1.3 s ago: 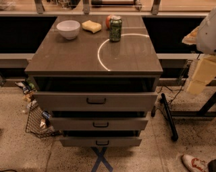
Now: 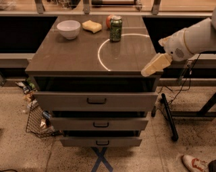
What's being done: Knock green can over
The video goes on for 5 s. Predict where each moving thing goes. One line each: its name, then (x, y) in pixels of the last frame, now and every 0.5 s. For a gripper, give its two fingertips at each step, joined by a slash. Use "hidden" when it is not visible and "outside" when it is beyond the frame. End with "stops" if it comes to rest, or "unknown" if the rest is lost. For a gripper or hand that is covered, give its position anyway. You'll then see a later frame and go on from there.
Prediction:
green can: (115, 29) (115, 29) (115, 29) (115, 29) (115, 29) (115, 29) (115, 29) (115, 29) (118, 27) (127, 25) (131, 23)
robot gripper: (142, 74)/(159, 42) (139, 62)/(160, 38) (134, 47)/(157, 30) (120, 33)/(143, 16) (107, 26)/(129, 8) (102, 27)/(122, 12) (103, 29)/(119, 16) (106, 30)/(117, 20) (111, 29)/(118, 22) (121, 31)/(126, 19) (127, 33)/(129, 15)

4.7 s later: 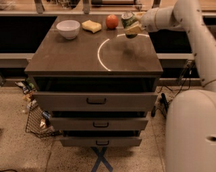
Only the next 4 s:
green can: (130, 25) (129, 21) (124, 15) (107, 32) (100, 40) (95, 44) (89, 47) (82, 49) (74, 47)
robot gripper: (124, 32)/(129, 18) (127, 32)/(127, 13) (126, 28)/(120, 8) (113, 42)/(101, 24) (107, 49)/(94, 31) (105, 53)/(88, 35) (106, 58)/(83, 34) (108, 62)/(77, 33) (110, 62)/(79, 30)

